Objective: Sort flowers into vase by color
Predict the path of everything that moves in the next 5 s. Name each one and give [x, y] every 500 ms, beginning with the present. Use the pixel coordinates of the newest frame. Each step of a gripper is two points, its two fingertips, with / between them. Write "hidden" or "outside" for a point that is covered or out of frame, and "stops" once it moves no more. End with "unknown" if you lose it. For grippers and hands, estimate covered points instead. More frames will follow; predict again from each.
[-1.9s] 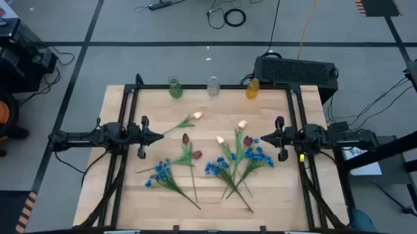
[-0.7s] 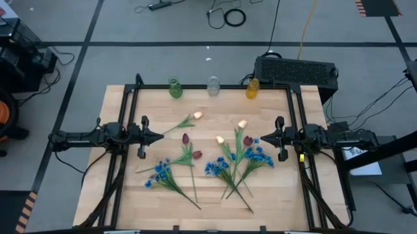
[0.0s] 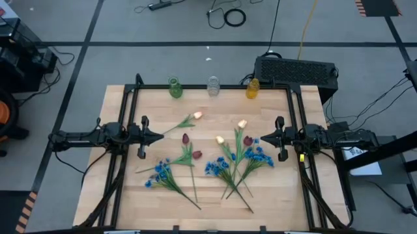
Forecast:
robot's left gripper: [164, 137]/[164, 137] [164, 137]/[164, 137] [164, 137]/[164, 137] [164, 137]/[164, 137] [164, 137]/[164, 137] [164, 137]/[164, 137] [164, 138]/[164, 138] [162, 134]/[162, 134] [147, 113]/[147, 113] [169, 122]/[169, 122] [184, 130]/[184, 130]

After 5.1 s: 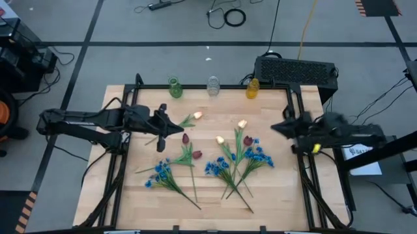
robot's left gripper: [184, 130]/[184, 130] [184, 127]/[184, 127] [179, 130]/[179, 130] [176, 126]/[176, 126] [173, 114]/[173, 114] [172, 118]/[173, 118] [172, 121]/[175, 126] [172, 123]/[174, 128] [172, 125]/[174, 129] stops
robot's right gripper: [270, 126]/[270, 126] [258, 118]/[258, 118] [240, 134]/[240, 134] stops

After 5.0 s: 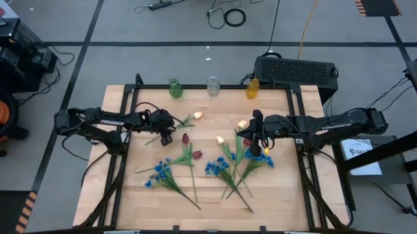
peach tulip: [177, 127] [179, 125] [180, 122] [183, 117] [188, 112] [190, 120] [197, 125] [206, 128] [215, 131] [220, 132] [224, 133]
robot's left gripper: [170, 126]/[172, 131] [172, 129]/[172, 130] [173, 128]/[173, 128] [178, 121]/[178, 121] [183, 117]/[183, 117] [186, 124]/[186, 125] [198, 130]/[198, 130] [211, 134]/[211, 134] [211, 134]/[211, 134] [211, 132]/[211, 133] [219, 135]/[219, 136]
robot's right gripper: [237, 134]/[237, 134] [236, 134]/[236, 134] [236, 134]/[236, 134] [236, 134]/[236, 134] [228, 136]/[228, 136] [212, 138]/[212, 136] [212, 136]/[212, 127] stops

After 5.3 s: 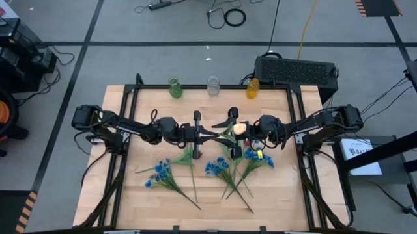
peach tulip: [226, 133] [225, 133] [224, 131] [223, 131] [224, 130] [234, 92] [225, 70] [235, 67] [243, 62] [248, 55] [251, 50]
robot's left gripper: [219, 135]/[219, 136] [218, 135]/[218, 135] [217, 134]/[217, 134] [216, 132]/[216, 137] [203, 128]/[202, 138] [197, 128]/[196, 138] stops
robot's right gripper: [212, 138]/[212, 127] [214, 134]/[214, 128] [214, 133]/[214, 131] [214, 132]/[214, 132] [214, 130]/[214, 130] [225, 92]/[225, 92] [221, 70]/[222, 70] [237, 70]/[237, 70] [250, 63]/[250, 63] [251, 56]/[251, 56] [249, 56]/[249, 56]

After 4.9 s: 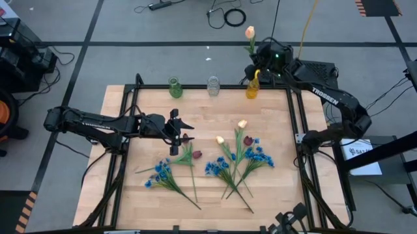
peach tulip: [251, 50] [250, 52] [248, 55] [248, 64] [248, 68] [248, 70] stops
robot's left gripper: [194, 129]/[194, 138] [194, 129]/[194, 138] [194, 129]/[194, 138] [194, 129]/[194, 138] [194, 129]/[194, 138] [194, 129]/[194, 138] [194, 129]/[194, 138] [194, 130]/[194, 139] [194, 131]/[194, 140] [194, 136]/[194, 145] [197, 147]/[196, 155]
robot's right gripper: [250, 55]/[250, 55] [247, 57]/[247, 56] [247, 60]/[247, 60] [247, 69]/[248, 68] [248, 71]/[249, 71] [249, 74]/[251, 72] [256, 74]/[264, 68] [254, 100]/[260, 93] [248, 146]/[251, 139] [238, 170]/[239, 162] [234, 168]/[235, 160]

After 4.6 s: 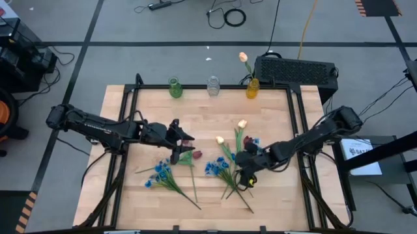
cream tulip: [233, 162] [233, 162] [234, 162] [231, 158] [236, 138] [238, 134] [235, 145] [232, 152] [232, 153] [232, 154] [234, 156]
blue flower bunch: [253, 165] [253, 165] [256, 162] [262, 151] stops
robot's left gripper: [195, 140]/[195, 148] [197, 147]/[196, 156] [197, 147]/[197, 156] [197, 147]/[197, 156] [197, 147]/[197, 155] [206, 140]/[206, 149] [215, 147]/[213, 157] [227, 157]/[225, 173] [231, 151]/[230, 168] [236, 157]/[236, 166] [236, 162]/[236, 162]
robot's right gripper: [236, 171]/[237, 163] [233, 167]/[235, 159] [234, 164]/[235, 160] [233, 159]/[234, 159] [237, 140]/[237, 140] [244, 133]/[244, 133] [234, 147]/[234, 147] [230, 153]/[230, 153] stops

